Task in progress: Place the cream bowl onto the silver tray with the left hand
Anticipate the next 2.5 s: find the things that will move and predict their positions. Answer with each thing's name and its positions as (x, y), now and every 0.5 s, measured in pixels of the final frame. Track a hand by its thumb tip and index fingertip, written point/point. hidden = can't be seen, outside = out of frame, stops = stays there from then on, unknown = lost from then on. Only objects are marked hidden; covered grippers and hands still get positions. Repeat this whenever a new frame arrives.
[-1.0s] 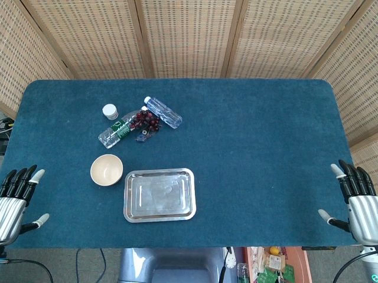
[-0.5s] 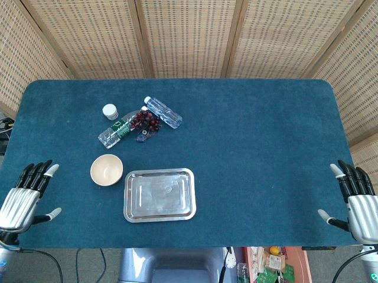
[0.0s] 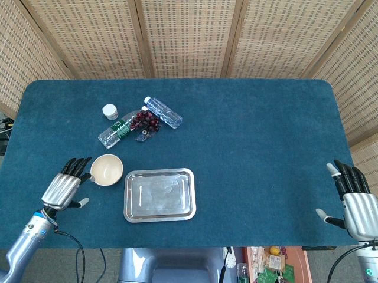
cream bowl: (106, 170) (106, 170) (105, 166) (126, 179) (147, 192) (152, 195)
left robot hand: (88, 199)/(93, 179) (96, 190)/(97, 178) (98, 183)/(99, 177) (114, 195)/(117, 189) (133, 206)/(135, 201) (126, 204)/(136, 181)

